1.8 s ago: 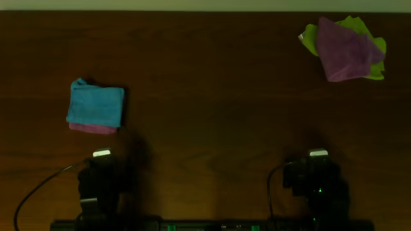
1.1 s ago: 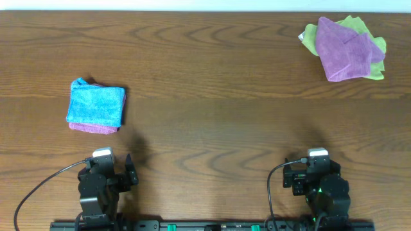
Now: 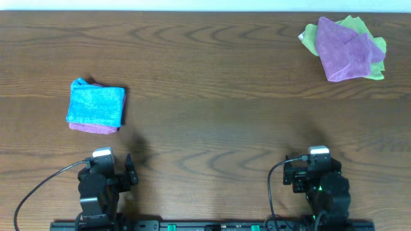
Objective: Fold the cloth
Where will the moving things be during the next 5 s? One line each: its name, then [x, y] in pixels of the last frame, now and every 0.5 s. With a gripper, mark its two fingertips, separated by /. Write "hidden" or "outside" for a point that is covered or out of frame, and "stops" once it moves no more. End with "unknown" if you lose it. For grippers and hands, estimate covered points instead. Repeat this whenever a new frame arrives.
purple cloth: [347, 51] [347, 51] [347, 51] [347, 51] [347, 51] [347, 51] [346, 51] [345, 52] [341, 55] [327, 66] [294, 79]
robot's right gripper: [288, 157]/[322, 154] [322, 126]/[359, 136] [349, 89]/[386, 102] [358, 63]/[392, 77] [357, 50]/[388, 63] [346, 41]/[372, 52] [337, 50]/[358, 61] [344, 56]/[345, 57] [331, 61]/[331, 61] [282, 70]/[282, 70] [239, 79]/[239, 79]

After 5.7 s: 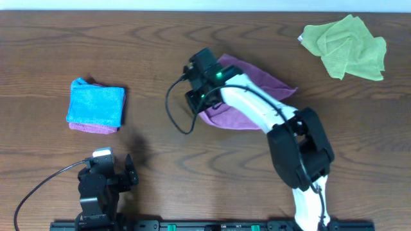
purple cloth: [243, 96] [236, 97] [230, 98] [230, 98] [230, 98] [230, 98] [230, 98] [231, 100] [236, 105] [243, 117] [247, 124]
robot's right gripper: [192, 106]/[192, 106] [165, 122]/[188, 109] [194, 98]/[218, 92] [227, 126]/[250, 126] [240, 125]/[260, 131] [245, 118]/[260, 124] [244, 116]/[256, 120] [250, 125]/[250, 125] [261, 142]/[261, 142] [273, 157]/[273, 157] [277, 155]/[291, 161]

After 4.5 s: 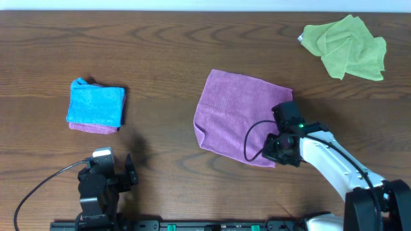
purple cloth: [243, 117] [247, 124] [247, 124] [247, 124] [247, 124] [247, 124] [242, 121] [236, 116] [229, 111] stops
robot's left gripper: [96, 162]/[128, 157] [96, 162]/[128, 157] [96, 162]/[128, 157] [96, 162]/[128, 157] [96, 162]/[128, 157] [96, 162]/[128, 157] [96, 162]/[128, 157] [96, 162]/[128, 157] [97, 162]/[128, 156] [103, 156]/[134, 152] [122, 129]/[149, 123]
robot's right gripper: [273, 157]/[273, 157] [277, 155]/[291, 161] [272, 131]/[291, 138] [255, 105]/[255, 105] [230, 80]/[230, 80] [218, 85]/[218, 85] [218, 85]/[218, 85] [201, 79]/[201, 79] [182, 83]/[192, 83] [232, 53]/[255, 55] [305, 91]/[327, 99]

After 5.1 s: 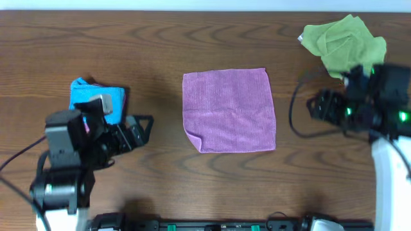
purple cloth: [229, 111] [229, 111] [229, 111] [229, 111] [229, 111] [229, 111] [229, 111] [229, 111] [230, 117] [233, 127] [236, 128]
robot's left gripper: [127, 126]/[152, 117] [159, 131]/[175, 109] [173, 138]/[191, 118] [178, 149]/[192, 127] [189, 147]/[204, 126] [189, 145]/[205, 125] [194, 141]/[205, 128] [202, 138]/[203, 137] [201, 145]/[202, 144] [199, 154]/[200, 153] [201, 150]/[201, 149]
robot's right gripper: [307, 106]/[329, 114] [290, 132]/[306, 142] [282, 129]/[293, 140] [281, 130]/[291, 141] [271, 131]/[283, 141] [270, 134]/[281, 144] [262, 132]/[272, 141] [267, 138]/[267, 138] [268, 145]/[268, 145] [271, 154]/[271, 154] [275, 148]/[275, 148]

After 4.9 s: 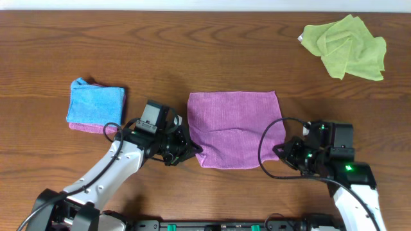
purple cloth: [236, 130] [237, 122] [236, 114] [235, 110] stops
robot's left gripper: [201, 151]/[201, 150] [200, 133]/[201, 133] [197, 117]/[198, 116] [195, 103]/[195, 103] [194, 102]/[195, 102] [192, 101]/[192, 100] [179, 103]/[199, 89] [172, 98]/[193, 87] [195, 95]/[195, 95] [203, 93]/[203, 93] [200, 99]/[201, 99]
robot's right gripper: [275, 149]/[275, 149] [278, 136]/[278, 136] [276, 123]/[276, 123] [272, 113]/[272, 113] [271, 111]/[271, 111] [269, 109]/[269, 109] [263, 100]/[282, 113] [266, 94]/[286, 109] [271, 117]/[289, 137] [269, 118]/[287, 139] [267, 112]/[283, 131]

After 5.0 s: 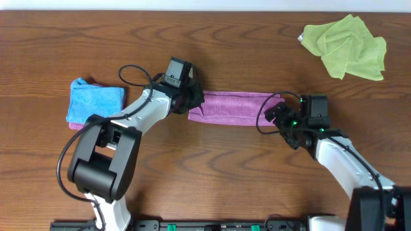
purple cloth: [236, 108] [236, 108] [236, 108] [236, 108] [233, 110] [227, 110] [221, 109] [217, 108] [213, 107] [208, 108] [206, 109]
robot's left gripper: [200, 99]/[201, 99] [202, 105]/[203, 104] [203, 106]/[203, 106] [202, 107]/[203, 107] [202, 107]/[203, 107] [202, 107]/[203, 107] [202, 108]/[202, 108] [198, 101]/[198, 101] [180, 90]/[181, 90] [169, 87]/[169, 87] [163, 85]/[164, 85]
robot's right gripper: [267, 112]/[283, 131] [268, 107]/[282, 125] [269, 105]/[278, 116] [272, 110]/[272, 110] [262, 109]/[262, 109] [243, 106]/[243, 106] [234, 101]/[234, 101] [230, 102]/[230, 102] [221, 97]/[221, 97] [203, 98]/[203, 98] [198, 103]/[198, 103]

